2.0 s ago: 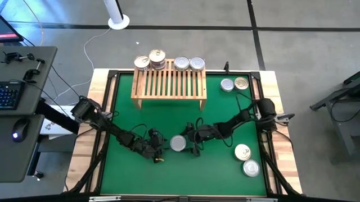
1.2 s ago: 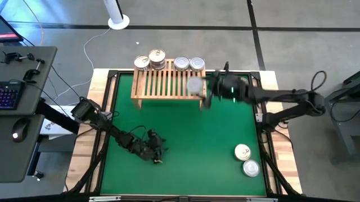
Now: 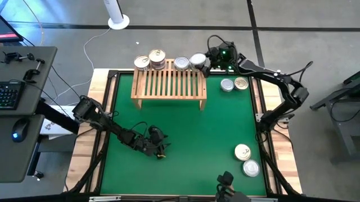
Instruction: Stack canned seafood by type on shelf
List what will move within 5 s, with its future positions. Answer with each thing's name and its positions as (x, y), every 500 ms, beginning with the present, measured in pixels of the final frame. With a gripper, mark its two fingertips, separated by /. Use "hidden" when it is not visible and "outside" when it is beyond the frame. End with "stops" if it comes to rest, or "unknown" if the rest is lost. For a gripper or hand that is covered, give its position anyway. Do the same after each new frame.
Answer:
robot's left gripper: (168, 137)/(171, 144) (168, 137)/(171, 144) (168, 137)/(171, 144) (168, 137)/(171, 144) (168, 137)/(171, 144) (168, 137)/(171, 144) (180, 128)/(183, 136) (190, 60)/(193, 67) (193, 59)/(195, 63) (193, 62)/(195, 66) (196, 61)/(198, 65)
robot's right gripper: (195, 65)/(202, 55) (196, 67)/(202, 57) (195, 68)/(202, 57) (196, 68)/(202, 57) (195, 68)/(201, 57) (195, 67)/(202, 57) (196, 69)/(201, 57) (193, 72)/(198, 61) (193, 72)/(198, 61) (196, 71)/(202, 61) (208, 72)/(215, 60)

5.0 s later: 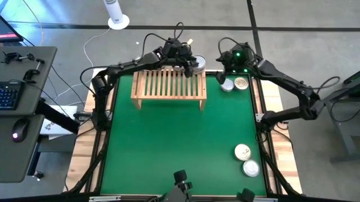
gold pull-tab can: (242, 152) (242, 152) (242, 152) (242, 152) (242, 152) hidden hidden hidden (198, 144) stops
robot's left gripper: (196, 61)/(198, 65) (193, 56)/(195, 60) (182, 87)/(183, 93) (178, 117)/(179, 122) (171, 130)/(172, 136) (168, 132)/(170, 137) (168, 133)/(169, 138) (162, 137)/(163, 142) (158, 138)/(160, 142) (162, 135)/(164, 140) (180, 141)/(181, 145)
robot's right gripper: (209, 72)/(216, 61) (217, 85)/(224, 73) (220, 111)/(225, 97) (227, 136)/(229, 125) (230, 157)/(234, 146) (237, 161)/(241, 152) (240, 152)/(240, 151) (211, 149)/(211, 149) (203, 134)/(204, 134) (211, 146)/(212, 136) (209, 149)/(208, 135)

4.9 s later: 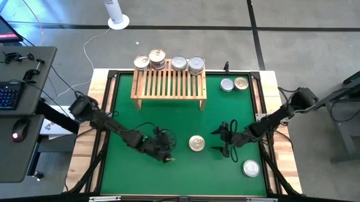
gold pull-tab can: (197, 143) (196, 144) (193, 144) (190, 144) (186, 144) (186, 144) (186, 143) (187, 143) stops
robot's left gripper: (174, 140)/(176, 145) (188, 141)/(188, 146) (188, 142)/(189, 146) (181, 141)/(181, 145) (176, 142)/(177, 151) (173, 140)/(174, 151) (178, 133)/(179, 144) (180, 136)/(180, 148) (186, 139)/(186, 152) (187, 139)/(187, 152) (182, 140)/(182, 153)
robot's right gripper: (210, 148)/(210, 135) (201, 152)/(200, 138) (194, 152)/(195, 139) (194, 151)/(194, 140) (192, 151)/(192, 140) (191, 150)/(192, 141) (191, 150)/(192, 140) (191, 150)/(193, 140) (191, 150)/(193, 141) stops

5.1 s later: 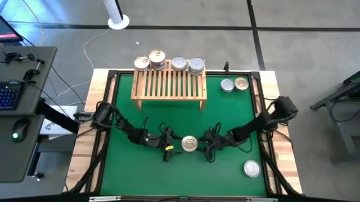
gold pull-tab can: (190, 144) (192, 145) (194, 145) (197, 147) (200, 148) (203, 150) stops
robot's left gripper: (183, 140)/(182, 153) (187, 139)/(187, 152) (191, 139)/(190, 153) (196, 142)/(195, 155) (195, 142)/(194, 155) (199, 143)/(198, 157) (200, 145)/(199, 158) stops
robot's right gripper: (196, 149)/(198, 140) (200, 142)/(201, 139) (198, 139)/(199, 137) (200, 135)/(201, 135) (207, 139)/(207, 139) (206, 142)/(206, 142) (212, 140)/(212, 140) (208, 147)/(208, 147) (204, 144)/(204, 144) (207, 142)/(207, 142) (213, 150)/(213, 150)

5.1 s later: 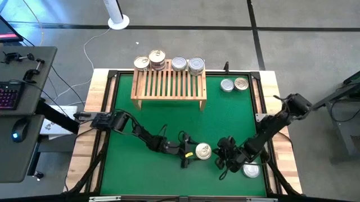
gold pull-tab can: (203, 151) (201, 151) (200, 151) (200, 151) (199, 151) (198, 151) (186, 143) (161, 112) (143, 71) (139, 62) (139, 61)
robot's left gripper: (200, 146)/(199, 159) (199, 146)/(199, 160) (200, 146)/(200, 160) (201, 145)/(201, 160) (201, 146)/(201, 160) (199, 145)/(201, 160) (187, 140)/(191, 154) (154, 102)/(166, 114) (132, 64)/(146, 71) (132, 57)/(146, 61) (132, 59)/(146, 62)
robot's right gripper: (212, 151)/(212, 151) (207, 150)/(207, 150) (205, 149)/(205, 149) (205, 148)/(205, 148) (205, 148)/(205, 148) (206, 147)/(206, 147) (208, 148)/(208, 148) (206, 148)/(206, 148) (203, 136)/(203, 136) (201, 131)/(201, 131) (199, 132)/(199, 132)

